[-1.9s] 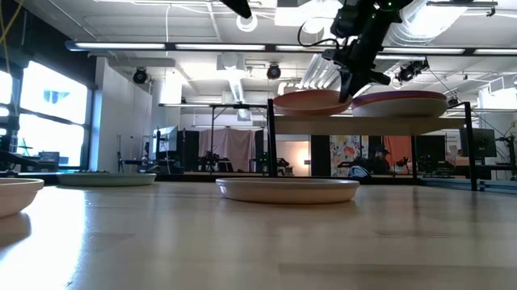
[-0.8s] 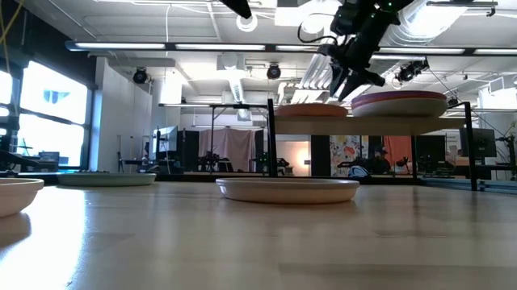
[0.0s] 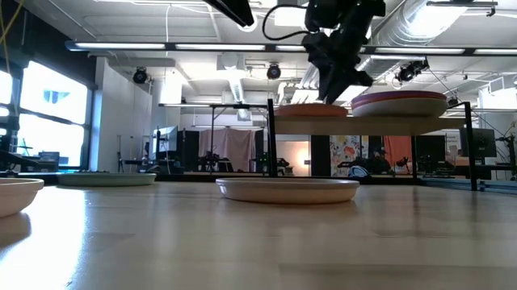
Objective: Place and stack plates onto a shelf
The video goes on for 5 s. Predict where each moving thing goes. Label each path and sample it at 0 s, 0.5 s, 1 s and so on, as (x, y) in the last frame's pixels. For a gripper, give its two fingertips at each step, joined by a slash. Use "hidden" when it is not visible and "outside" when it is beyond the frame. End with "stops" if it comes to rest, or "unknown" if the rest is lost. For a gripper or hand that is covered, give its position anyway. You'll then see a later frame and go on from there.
green plate: (107, 179) (107, 179) (107, 179) (107, 179) (107, 179) (107, 179) (107, 179) (107, 179) (99, 178) (127, 135) (169, 93)
robot's left gripper: (247, 25)/(252, 25) (247, 26)/(252, 25) (218, 49)/(223, 50) (159, 117)/(164, 121) (114, 150)/(118, 155) (109, 165)/(113, 170) (116, 175)/(120, 179) (104, 182)/(106, 185) (101, 183)/(101, 183) (113, 144)/(113, 144) (164, 78)/(164, 78)
robot's right gripper: (322, 101)/(327, 105) (326, 109)/(332, 111) (317, 85)/(322, 88) (307, 21)/(311, 27) (310, 1)/(313, 8) stops

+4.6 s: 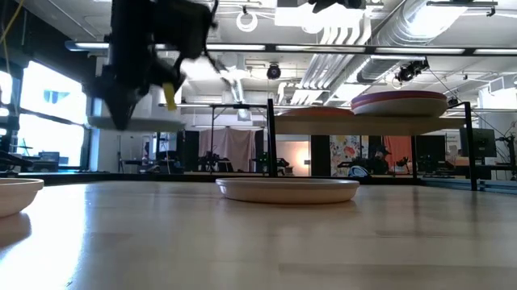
green plate: (135, 124) (178, 86) (221, 48) (227, 47) (233, 46) (244, 35) (249, 34) (252, 37) (265, 49) (281, 63) (300, 76)
robot's left gripper: (122, 130)/(122, 130) (171, 69)/(171, 69) (180, 56)/(180, 56) (181, 55)/(181, 55) (188, 53)/(188, 53) (202, 46)/(202, 46) (205, 45)/(205, 45) (211, 49)/(206, 53) (219, 32)/(216, 40) (218, 31)/(218, 38) (217, 40)/(218, 45)
robot's right gripper: (311, 6)/(314, 13) (308, 3)/(310, 10) (294, 12)/(298, 18) (285, 25)/(289, 30) (281, 31)/(285, 36) (279, 32)/(283, 37) (281, 35)/(282, 35) (285, 38)/(286, 38) (295, 49)/(295, 49) (308, 64)/(308, 64) (328, 76)/(328, 76)

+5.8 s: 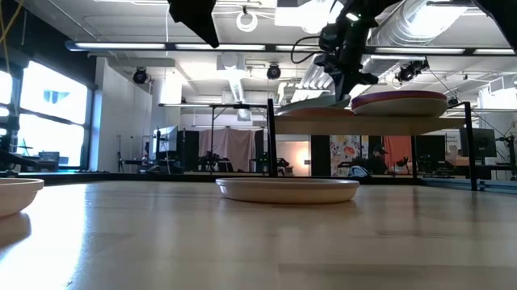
peach plate: (8, 197) (8, 197) (8, 197) (8, 197) (8, 197) (8, 197) (8, 197) (8, 197) (8, 197) (10, 197) (31, 188)
robot's left gripper: (217, 41)/(218, 46) (217, 41)/(218, 46) (217, 41)/(218, 46) (198, 66)/(202, 66) (110, 114)/(108, 115) (50, 153)/(30, 156) (17, 173)/outside (17, 175)/outside (36, 178)/(11, 181) (35, 201)/(10, 205) (30, 196)/(28, 197)
robot's right gripper: (339, 103)/(339, 103) (337, 102)/(337, 103) (334, 101)/(339, 103) (328, 75)/(333, 80) (328, 47)/(330, 55) stops

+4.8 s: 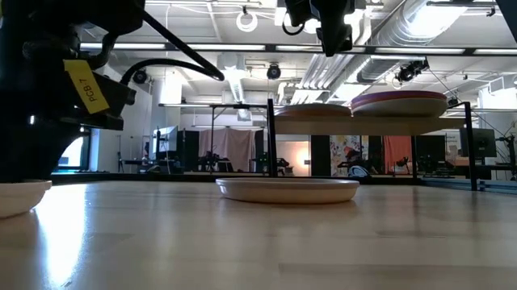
peach plate: (13, 198) (58, 173) (104, 147) (141, 121) (173, 95) (204, 69) (219, 60) (226, 58) (229, 60) (248, 67) (276, 71)
robot's left gripper: (28, 202)/(13, 205) (50, 173)/(50, 173) (110, 112)/(110, 112) (149, 74)/(149, 74) (162, 50)/(162, 50) (178, 49)/(178, 49) (195, 43)/(195, 43) (195, 44)/(196, 45) (195, 52)/(199, 52) (195, 30)/(200, 29) (190, 19)/(195, 18)
robot's right gripper: (329, 47)/(331, 54) (330, 47)/(331, 55) (331, 55)/(332, 65) (333, 45)/(334, 57) (269, 40)/(274, 50) (255, 45)/(263, 50) (257, 48)/(264, 51) (261, 50)/(261, 50) (263, 52)/(263, 52) (282, 59)/(282, 59) (305, 64)/(306, 64)

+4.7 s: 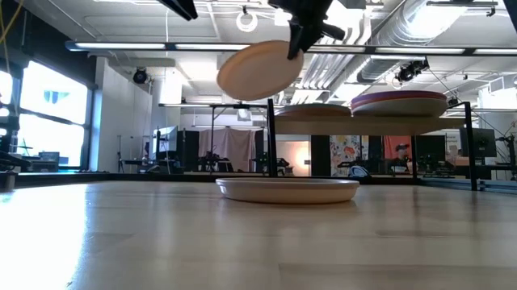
peach plate: (260, 70) (287, 72) (300, 83) (309, 92) (311, 97) (312, 102) (312, 106) stops
robot's right gripper: (291, 61)/(291, 61) (313, 69)/(313, 69) (330, 83)/(330, 83) (335, 96)/(335, 96) (338, 100)/(338, 100) (336, 101)/(338, 102) (335, 101)/(341, 105) (339, 99)/(346, 104) (335, 90)/(342, 95) (323, 97)/(330, 101) (327, 109)/(334, 112)

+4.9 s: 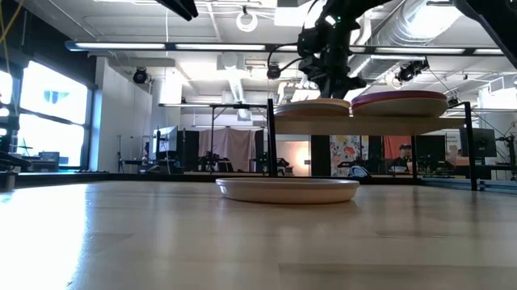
robot's left gripper: (192, 20)/(197, 18) (192, 20)/(197, 18) (192, 20)/(197, 18) (179, 29)/(183, 27) (173, 32)/(177, 30) (156, 65)/(159, 65) (151, 80)/(153, 81) (150, 81)/(152, 81) (147, 81)/(151, 82) (134, 82)/(138, 83) (136, 82)/(140, 83)
robot's right gripper: (327, 109)/(334, 112) (329, 115)/(336, 117) (327, 111)/(334, 114) (316, 96)/(323, 101) (292, 47)/(299, 53) (315, 56)/(324, 62) (350, 78)/(361, 82) (351, 74)/(362, 77) (340, 49)/(349, 53) (379, 58)/(386, 61) (379, 57)/(391, 68)

